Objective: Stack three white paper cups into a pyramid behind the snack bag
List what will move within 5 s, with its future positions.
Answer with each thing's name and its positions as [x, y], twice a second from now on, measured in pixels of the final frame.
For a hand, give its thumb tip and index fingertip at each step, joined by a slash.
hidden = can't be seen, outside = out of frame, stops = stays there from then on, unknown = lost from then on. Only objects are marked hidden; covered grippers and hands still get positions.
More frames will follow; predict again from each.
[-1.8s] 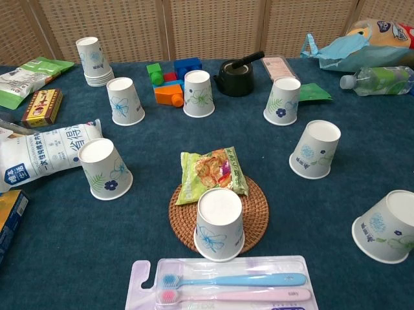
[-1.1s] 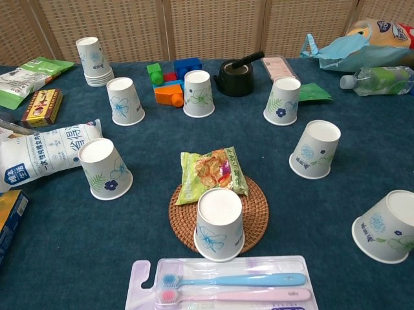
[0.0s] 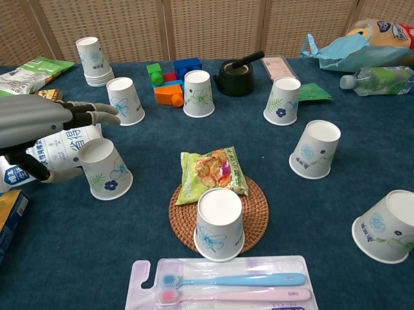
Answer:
white paper cup with fern print: [105, 170] [105, 170] [104, 157] [120, 131] [151, 118] [187, 118] [212, 128] [216, 131] stops
left robot hand: [82, 171]/[119, 121] [109, 181]/[149, 139] [117, 165]/[138, 145] [133, 137]/[153, 116] [164, 124]/[183, 103] [201, 124]/[219, 105] [223, 137]/[250, 108] [221, 132]/[254, 91] [162, 94]/[202, 44] [63, 85]/[88, 32] [0, 84]/[11, 31]

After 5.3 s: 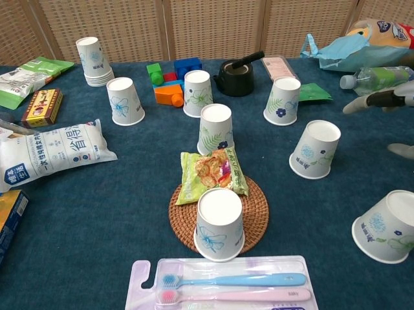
white paper cup with blue flower print: [314, 150] [314, 150] [314, 150] [317, 152] [321, 154] [312, 150] [290, 141] [268, 136] [259, 130] [256, 132] [255, 129]
right robot hand: [389, 148]/[344, 111] [363, 152]/[321, 108] [348, 158]/[303, 114] [338, 164]/[300, 129] [331, 165]/[304, 143] [322, 160]/[298, 141] [299, 150]/[275, 133] [276, 144]/[254, 128] [267, 138]/[245, 122] [265, 139]/[240, 124] [263, 136]/[239, 120]

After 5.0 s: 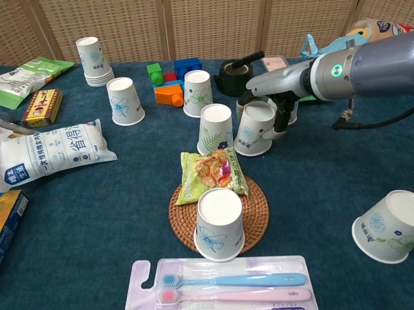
right robot hand: [263, 136]/[239, 120] [259, 138]/[235, 121] [256, 138]/[228, 116] [258, 135]/[225, 109] [260, 122]/[227, 92] [282, 90]/[252, 60] [340, 74]/[313, 52] [360, 91]/[325, 60] [346, 98]/[308, 63] [307, 94]/[274, 61] [295, 94]/[264, 67]

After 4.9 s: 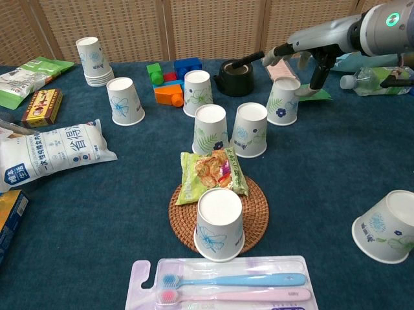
white paper cup with fern print: [283, 101] [283, 101] [283, 101] [287, 102] [293, 98] [290, 87] [282, 70] [259, 72] [240, 81] [232, 90] [233, 91]
right robot hand: [295, 93]/[264, 65] [293, 100]/[262, 75] [289, 104]/[260, 81] [287, 101]/[267, 87] [288, 93]/[277, 91] [285, 81]/[274, 80] [277, 61]/[265, 61] [256, 62]/[241, 63] [235, 72]/[220, 73] [225, 81]/[211, 81] [227, 84]/[210, 82]

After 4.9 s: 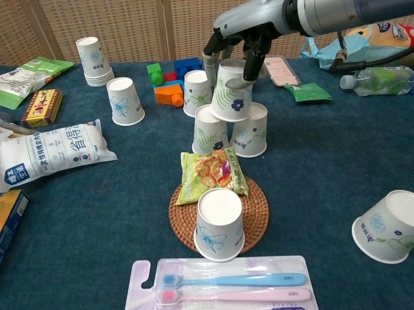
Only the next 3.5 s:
right robot hand: [226, 84]/[212, 84] [231, 85]/[203, 75] [236, 85]/[198, 63] [236, 76]/[201, 54] [246, 46]/[223, 28] [323, 7]/[303, 0] [397, 2]/[375, 0] outside

